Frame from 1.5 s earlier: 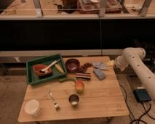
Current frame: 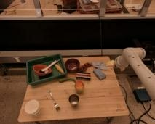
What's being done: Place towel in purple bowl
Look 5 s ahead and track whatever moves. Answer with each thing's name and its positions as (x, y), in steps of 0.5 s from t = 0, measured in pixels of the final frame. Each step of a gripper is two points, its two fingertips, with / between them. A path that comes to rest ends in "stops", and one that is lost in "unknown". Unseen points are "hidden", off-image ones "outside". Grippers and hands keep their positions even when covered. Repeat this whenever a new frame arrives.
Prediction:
robot's right gripper: (120, 70)/(106, 67) (120, 70)/(106, 67) (117, 69)/(102, 65) (110, 64)/(96, 60) (109, 63)/(95, 59) (107, 64)/(94, 59) (107, 65)/(94, 60) (106, 66)/(93, 61) (106, 68)/(94, 63) (106, 69)/(94, 64) (103, 69)/(97, 66)

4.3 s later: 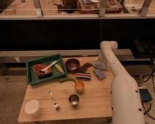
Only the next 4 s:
light blue towel: (100, 66) (100, 66) (99, 66) (96, 61) (85, 59) (74, 59) (72, 64) (72, 65) (73, 66)
robot's right gripper: (106, 68)/(94, 63) (104, 69)/(96, 66) (101, 68)/(99, 67) (97, 63)/(96, 62) (86, 57)/(85, 57) (75, 60)/(72, 59) (78, 64)/(68, 62) (79, 64)/(68, 62) (80, 61)/(69, 58)

